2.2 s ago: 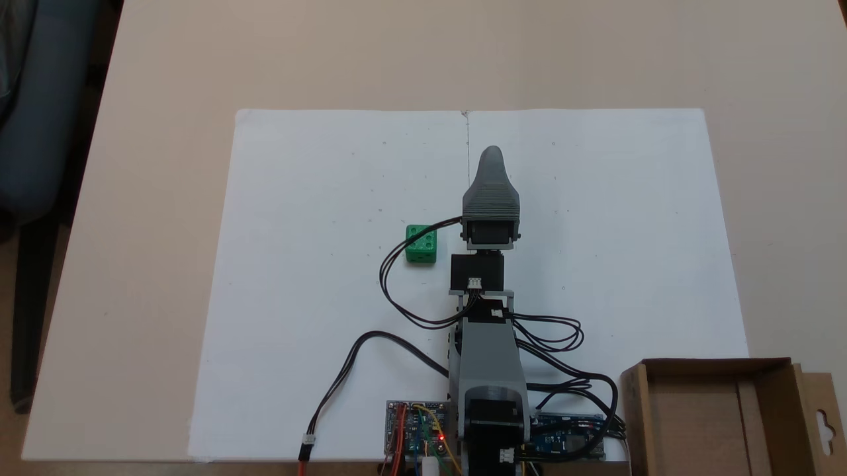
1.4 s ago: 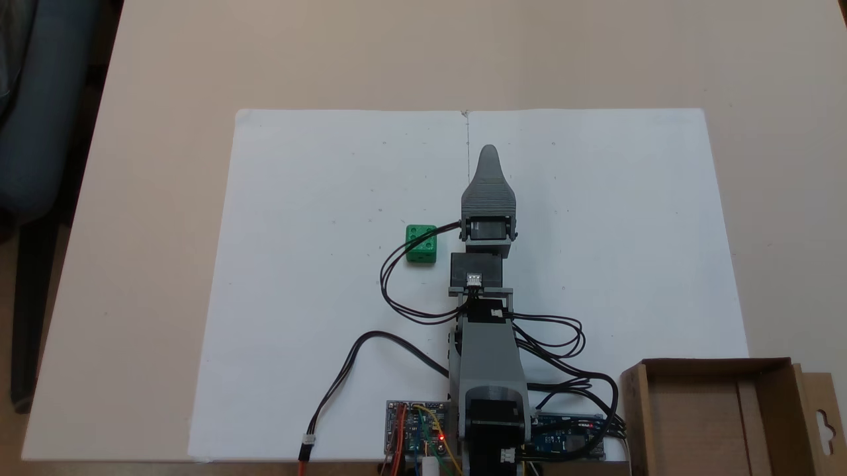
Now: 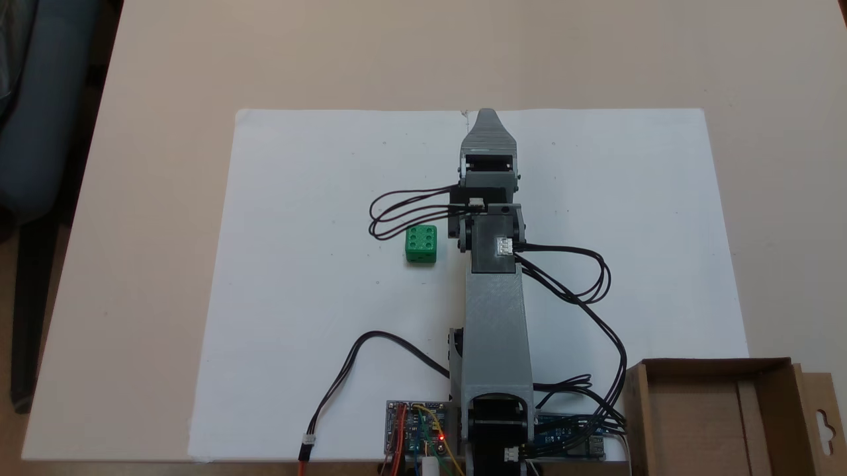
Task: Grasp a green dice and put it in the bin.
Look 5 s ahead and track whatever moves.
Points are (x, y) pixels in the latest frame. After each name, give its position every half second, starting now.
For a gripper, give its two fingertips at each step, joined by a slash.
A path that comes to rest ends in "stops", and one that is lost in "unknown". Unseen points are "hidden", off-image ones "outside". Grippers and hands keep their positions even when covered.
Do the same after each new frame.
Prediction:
gripper: (490, 92)/(485, 136) (494, 151)/(486, 201) (474, 183)/(464, 233) (430, 169)/(426, 217) (419, 166)/(416, 215) (413, 163)/(410, 210) (420, 182)/(416, 228) (421, 186)/(414, 231) (418, 185)/(412, 230) (417, 192)/(410, 234) (421, 198)/(414, 238)

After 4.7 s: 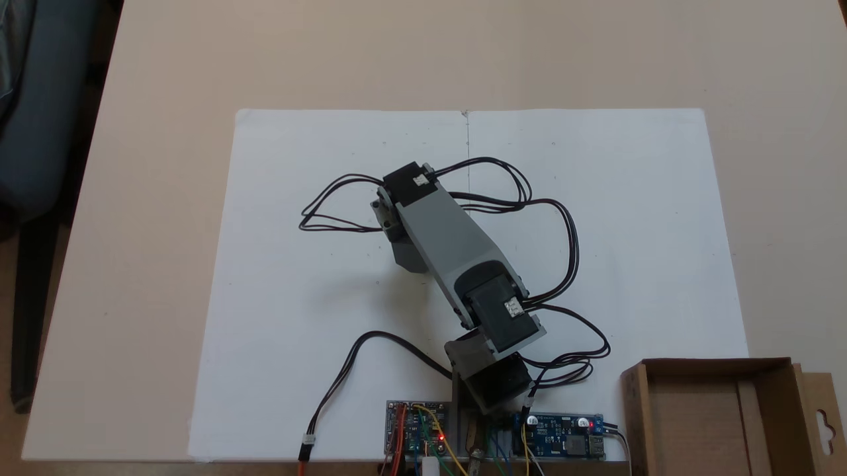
gripper: (417, 193)/(411, 235) (426, 197)/(418, 237) (426, 194)/(417, 234) (427, 200)/(419, 240) (426, 207)/(419, 243) (418, 213)/(413, 236) (419, 213)/(414, 234) (455, 165)/(447, 186) (547, 122)/(532, 144) (718, 229)/(690, 243) (807, 373)/(772, 379)

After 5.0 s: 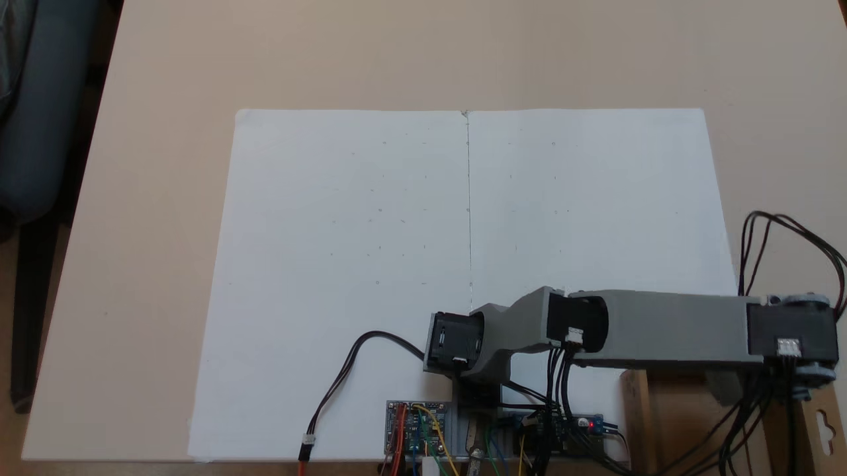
gripper: (807, 373)/(772, 379) (814, 409)/(760, 415) (823, 227)/(758, 254) (618, 28)/(594, 87) (514, 59)/(508, 114) (521, 20)/(514, 70) (491, 77)/(488, 116) (487, 156)/(484, 188) (490, 155)/(486, 173) (494, 165)/(491, 162) (497, 165)/(493, 162)

